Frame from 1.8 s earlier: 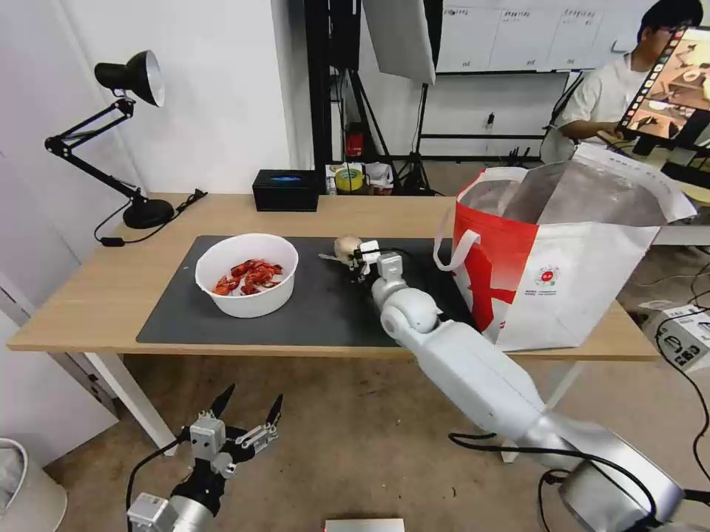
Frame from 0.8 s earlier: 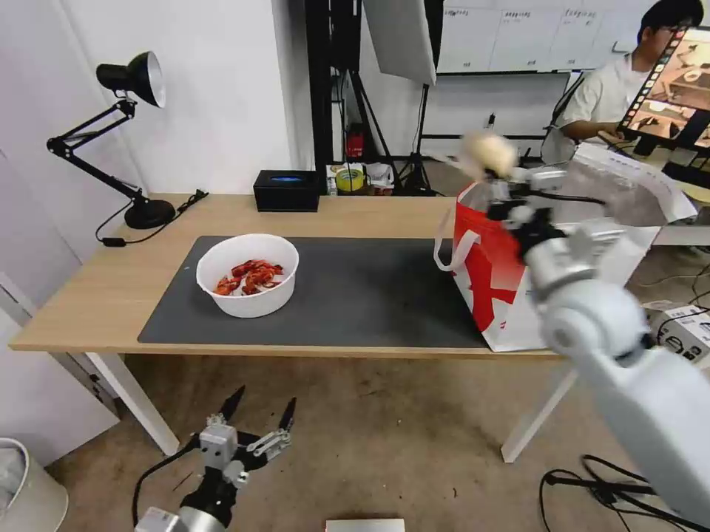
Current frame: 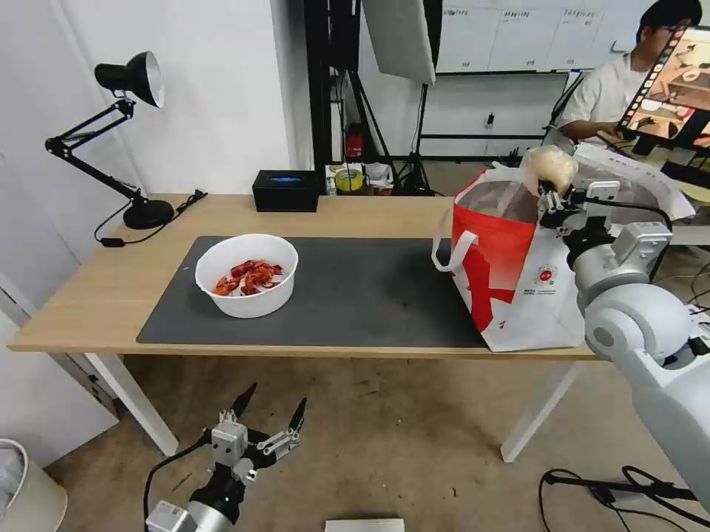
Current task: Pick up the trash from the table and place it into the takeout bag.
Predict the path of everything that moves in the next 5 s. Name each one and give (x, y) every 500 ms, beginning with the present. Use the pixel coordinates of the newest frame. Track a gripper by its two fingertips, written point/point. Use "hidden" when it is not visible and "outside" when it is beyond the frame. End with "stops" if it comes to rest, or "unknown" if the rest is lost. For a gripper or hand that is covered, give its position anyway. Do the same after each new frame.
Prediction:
robot's left gripper: (254, 387)/(305, 401) (254, 387)/(305, 401) (247, 385)/(300, 398) (237, 381)/(291, 393) (234, 378)/(288, 389) (236, 379)/(291, 392) (237, 381)/(290, 394) (217, 347)/(270, 357) (202, 280)/(252, 286) (176, 259)/(223, 261) (174, 276)/(216, 270)
robot's right gripper: (558, 177)/(541, 178) (574, 180)/(525, 182) (569, 178)/(509, 183) (503, 227)/(447, 239) (489, 310)/(435, 321) (486, 357)/(433, 367) (480, 369)/(428, 377) stops

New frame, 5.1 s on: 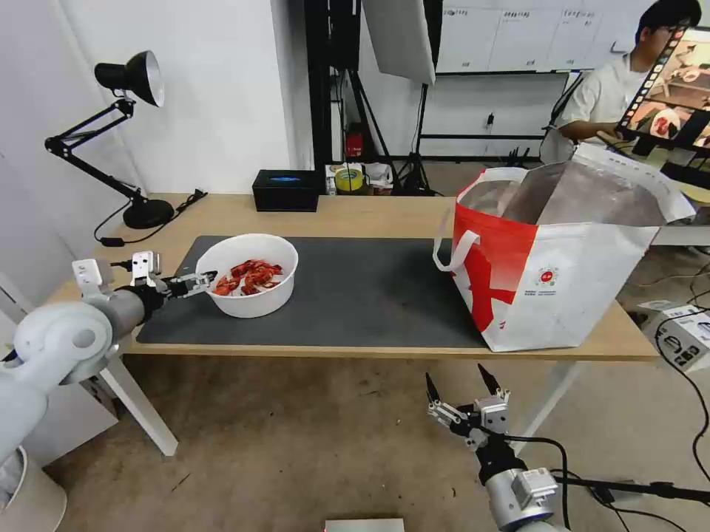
white bowl of crayfish shells: (247, 275) (247, 275) (247, 275) (247, 277) (247, 282) (291, 237) (334, 192) (400, 145) (474, 146) (521, 153) (527, 163)
robot's left gripper: (174, 278)/(216, 271) (188, 282)/(228, 272) (187, 292)/(228, 282) (196, 290)/(221, 284) (208, 288)/(210, 287) (214, 268)/(214, 268) (259, 196)/(259, 196) (343, 139)/(343, 139) (417, 132)/(417, 132) (458, 143)/(458, 143) (470, 138)/(470, 138)

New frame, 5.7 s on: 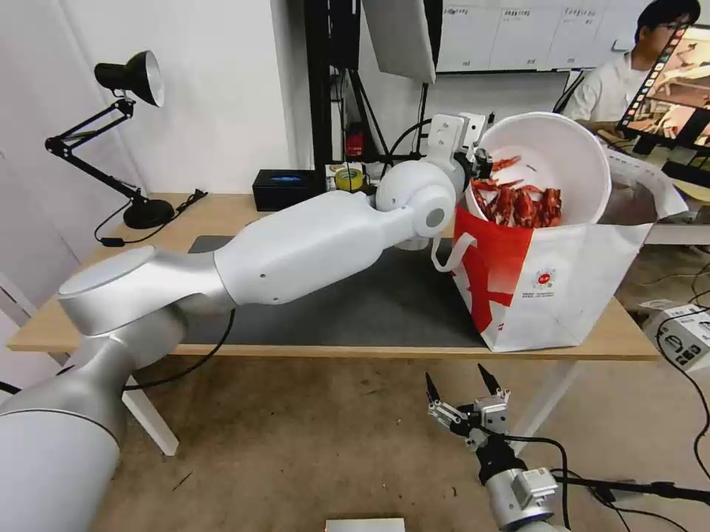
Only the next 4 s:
white bowl of crayfish shells: (537, 177) (513, 215) hidden hidden hidden hidden hidden hidden hidden
robot's left gripper: (486, 153)/(486, 153) (481, 166)/(493, 169) (431, 163)/(472, 170) (335, 180)/(381, 187) (268, 217)/(312, 221) (195, 261)/(242, 262) (167, 321)/(216, 319) (167, 362)/(217, 358) (169, 369)/(219, 364)

